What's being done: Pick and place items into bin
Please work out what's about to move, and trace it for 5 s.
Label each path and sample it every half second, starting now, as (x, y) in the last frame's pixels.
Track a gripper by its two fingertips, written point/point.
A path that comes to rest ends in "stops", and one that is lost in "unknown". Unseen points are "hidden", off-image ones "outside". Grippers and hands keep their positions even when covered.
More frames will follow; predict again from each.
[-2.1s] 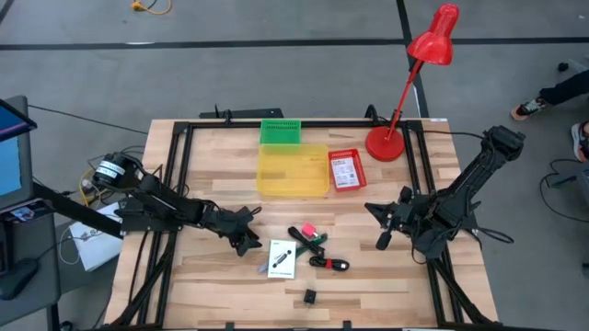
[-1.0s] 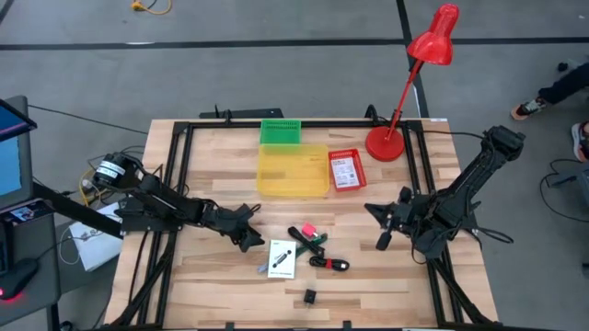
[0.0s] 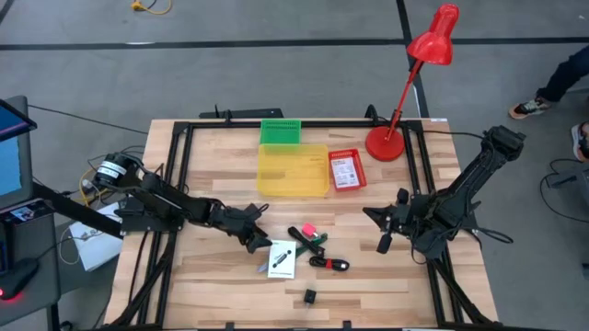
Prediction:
white product box: (282, 259) (282, 260) (283, 260) (283, 261) (283, 264) (284, 265) (284, 266) (284, 267) (286, 267) (290, 263) (296, 256)
robot's left gripper: (267, 237)/(271, 244) (269, 242)/(273, 249) (272, 243)/(276, 250) (273, 244)/(276, 252) (272, 244)/(275, 252) (276, 248)/(278, 256) (274, 250)/(276, 256) (274, 255)/(274, 256) (275, 255)/(275, 256) (283, 242)/(282, 243) (288, 240)/(288, 242)

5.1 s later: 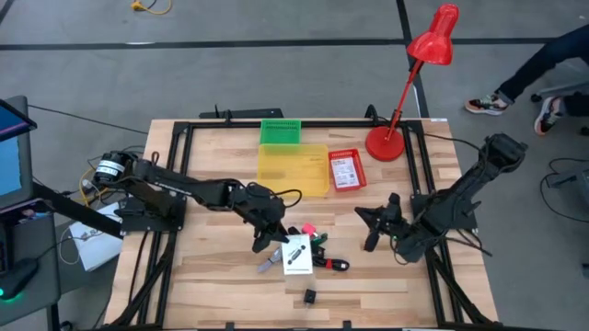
white product box: (297, 255) (294, 249) (294, 247) (294, 242) (295, 236) (299, 231) (304, 228) (307, 223) (307, 220) (307, 218) (307, 213)
robot's left gripper: (288, 239)/(288, 241) (287, 235)/(286, 237) (287, 233)/(286, 235) (286, 228)/(285, 230) (286, 222)/(286, 224) (291, 217)/(291, 219) (294, 215)/(294, 218) (296, 213)/(296, 215) (297, 211)/(296, 214) (298, 205)/(298, 214) (280, 205)/(279, 219)
robot's right gripper: (355, 208)/(355, 208) (345, 205)/(345, 205) (327, 219)/(327, 217) (313, 229)/(314, 219) (313, 229)/(314, 216) (311, 227)/(313, 214) (311, 224)/(313, 212) (311, 219)/(312, 212) (311, 215)/(311, 214) stops

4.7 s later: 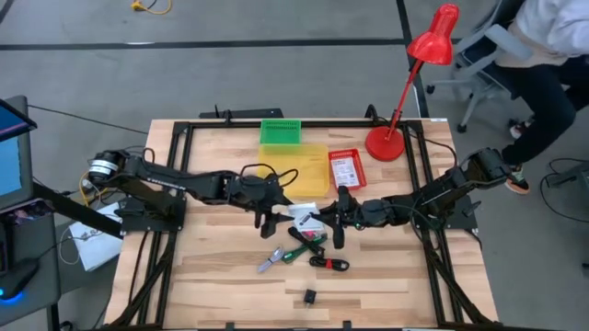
white product box: (306, 217) (307, 210) (330, 186) (347, 168) stops
robot's left gripper: (294, 206)/(294, 219) (269, 198)/(269, 212) (256, 196)/(257, 210) stops
robot's right gripper: (311, 214)/(311, 213) (313, 207)/(314, 206) (330, 178)/(331, 178) (351, 162)/(352, 162) (349, 162)/(349, 162) (347, 165)/(349, 164) (347, 166)/(350, 165) (347, 166)/(350, 165) (345, 165)/(351, 163) stops

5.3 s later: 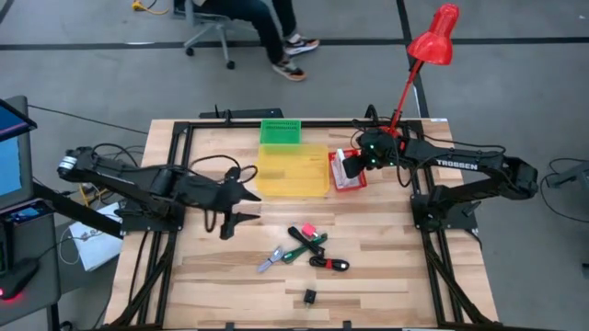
robot's left gripper: (261, 200)/(260, 215) (235, 186)/(233, 201) (230, 199)/(225, 212) (232, 204)/(226, 218) stops
robot's right gripper: (346, 163)/(350, 160) (341, 172)/(345, 169) (327, 192)/(329, 186) (327, 208)/(330, 202) (314, 220)/(317, 214) (306, 253)/(307, 245) (313, 265)/(315, 258) (328, 267)/(330, 261) (331, 270)/(333, 264) (327, 274)/(331, 263) (330, 269)/(333, 263)

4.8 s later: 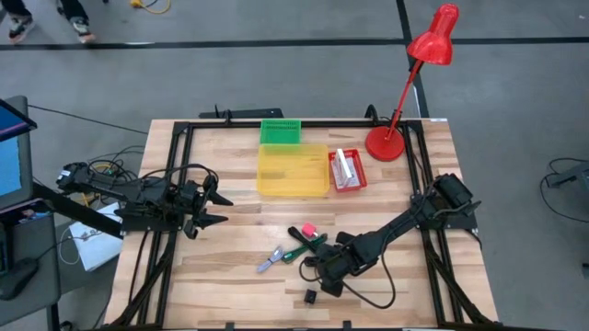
black cable with red strap: (327, 263) (326, 258) (313, 247) (298, 202) hidden hidden hidden (294, 181) stops
robot's right gripper: (328, 273)/(331, 263) (331, 268)/(332, 266) (325, 266)/(326, 265) (298, 198)/(299, 197) (295, 168)/(296, 166) (293, 175)/(297, 166) (297, 210)/(302, 197) (295, 238)/(298, 225) (289, 246)/(292, 235) (292, 246)/(294, 235) (294, 243)/(296, 236)

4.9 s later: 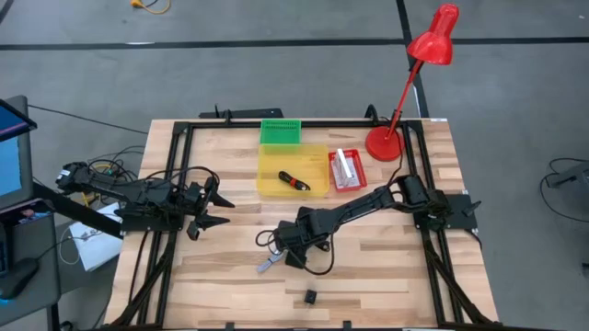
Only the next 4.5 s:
black bundled cable: (309, 239) (309, 239) (309, 239) (309, 238) (310, 236) (311, 233) (313, 229) (310, 224) (303, 222) (303, 225)
robot's right gripper: (294, 244)/(296, 235) (295, 240)/(295, 239) (289, 238)/(289, 238) (289, 237)/(293, 226) (297, 232)/(300, 221) (296, 229)/(298, 224) (297, 227)/(297, 227) (292, 226)/(292, 226) (288, 197)/(288, 197) (291, 221)/(293, 214)

